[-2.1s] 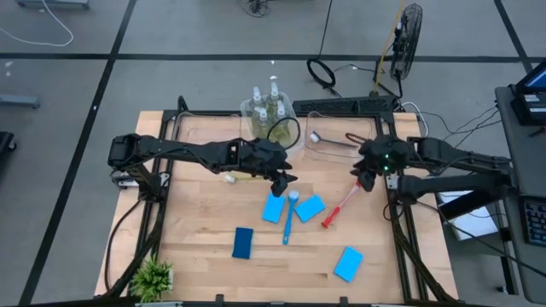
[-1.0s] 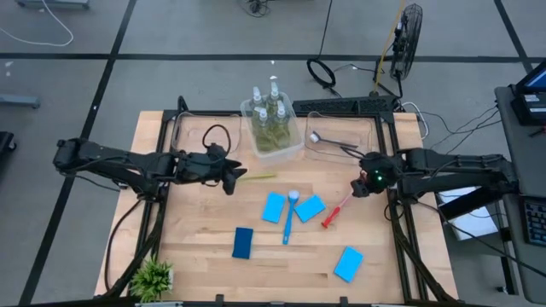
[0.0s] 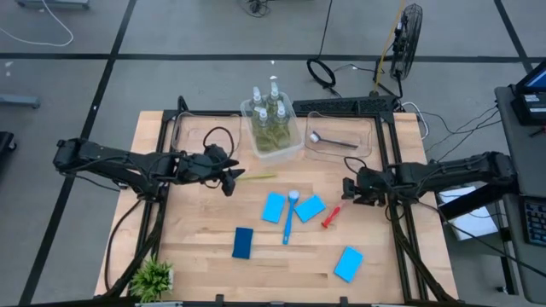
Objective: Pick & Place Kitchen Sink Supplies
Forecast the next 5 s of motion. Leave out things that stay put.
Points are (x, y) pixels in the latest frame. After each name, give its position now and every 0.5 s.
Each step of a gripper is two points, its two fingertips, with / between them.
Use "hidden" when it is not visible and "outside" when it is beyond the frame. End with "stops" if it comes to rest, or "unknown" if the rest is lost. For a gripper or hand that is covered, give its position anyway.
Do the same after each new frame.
red dish brush: (346, 200) (347, 200) (348, 201) (349, 202) (338, 195) (328, 179) (339, 149) (364, 118) (352, 118) (348, 125) (349, 130)
robot's right gripper: (342, 198)/(353, 202) (346, 192)/(357, 195) (350, 194)/(356, 195) (348, 194)/(350, 195) (330, 187)/(331, 187) (321, 176)/(321, 175) (330, 143)/(330, 142) (360, 113)/(362, 111) (349, 117)/(350, 115) (341, 126)/(341, 125) (343, 134)/(343, 132)

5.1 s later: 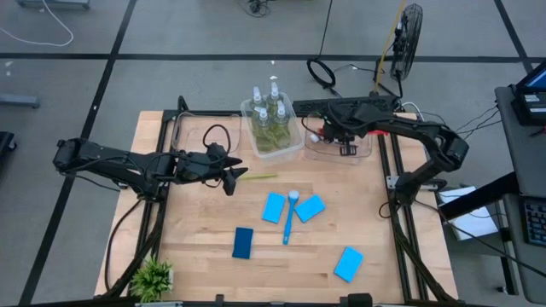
red dish brush: (350, 131) (349, 133) (347, 134) (346, 136) (342, 141) (340, 137) stops
robot's right gripper: (343, 134)/(343, 132) (343, 135)/(343, 133) (341, 135)/(341, 132) (337, 136)/(337, 133) (337, 138)/(336, 133) (336, 134)/(335, 124) (333, 129)/(333, 119) (324, 157)/(325, 146) (312, 183)/(314, 173) (302, 204)/(307, 198) (296, 207)/(303, 202)

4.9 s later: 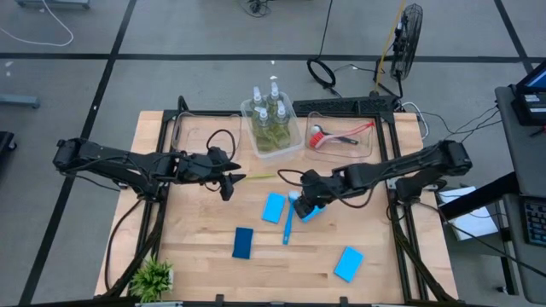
blue dish brush: (290, 217) (290, 217) (290, 217) (290, 217) (294, 215) (297, 207) (305, 177) (347, 136) (349, 128) (345, 135) (342, 141)
robot's right gripper: (297, 208)/(304, 203) (288, 206)/(295, 203) (289, 205)/(297, 202) (288, 208)/(295, 205) (287, 207)/(293, 205) (285, 199)/(285, 199) (295, 172)/(295, 172) (338, 130)/(338, 129) (341, 123)/(341, 122) (335, 135)/(336, 135) (333, 141)/(333, 140)

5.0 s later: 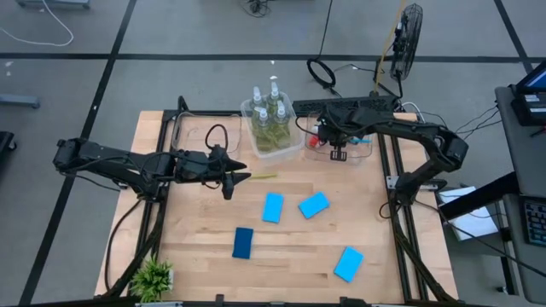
blue dish brush: (342, 141) (340, 146) (339, 148) stops
robot's left gripper: (248, 166)/(251, 174) (248, 166)/(251, 174) (248, 166)/(251, 174) (248, 166)/(251, 174) (244, 166)/(249, 172) (249, 170)/(253, 178) (255, 170)/(257, 180) (250, 171)/(252, 180) (247, 167)/(251, 182) (248, 172)/(251, 185) (249, 180)/(250, 187)
robot's right gripper: (333, 141)/(333, 140) (333, 143)/(333, 139) (331, 140)/(332, 134) (327, 131)/(330, 125) (327, 144)/(328, 137) (337, 142)/(338, 135) stops

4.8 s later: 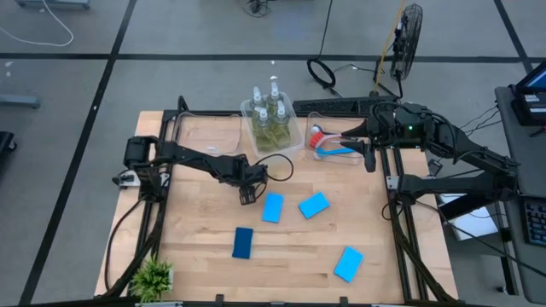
yellow-green dish brush: (250, 178) (250, 181) (250, 183) (258, 184) (275, 184) (287, 185) (296, 185) (300, 185) (300, 185) (300, 185) (309, 174)
robot's left gripper: (248, 176)/(251, 187) (249, 187)/(249, 188) (251, 191)/(251, 192) (261, 193)/(261, 194) (270, 186)/(270, 187) (282, 189)/(282, 190) (293, 188)/(293, 189) (296, 190)/(296, 191) (296, 190)/(297, 191) (296, 191)/(296, 192) (295, 183)/(298, 193)
robot's right gripper: (340, 143)/(341, 136) (339, 144)/(340, 136) (338, 144)/(339, 137) (328, 165)/(327, 157) (312, 176)/(311, 165) (309, 182)/(307, 169) (310, 187)/(308, 175) (310, 189)/(308, 177) (308, 187)/(306, 180) (309, 184)/(309, 184) (313, 180)/(313, 179)

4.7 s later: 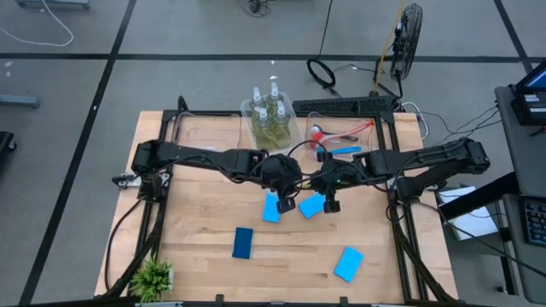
yellow-green dish brush: (300, 184) (315, 168) (329, 151) (343, 135) (339, 139) (335, 142) (336, 148) stops
robot's left gripper: (296, 189)/(297, 192) (294, 177)/(298, 192) (272, 159)/(278, 179) (265, 151)/(271, 171) (244, 150)/(252, 168) (227, 151)/(232, 166) (226, 153)/(232, 168) (225, 154)/(231, 168) (223, 157)/(230, 172) stops
robot's right gripper: (310, 183)/(310, 182) (318, 177)/(318, 177) (334, 166)/(334, 165) (357, 138)/(357, 137) (349, 145)/(349, 144) (346, 145)/(346, 145) (342, 146)/(343, 144) (338, 144)/(341, 136) (333, 157)/(335, 149) (330, 192)/(328, 182) (348, 232)/(343, 223)

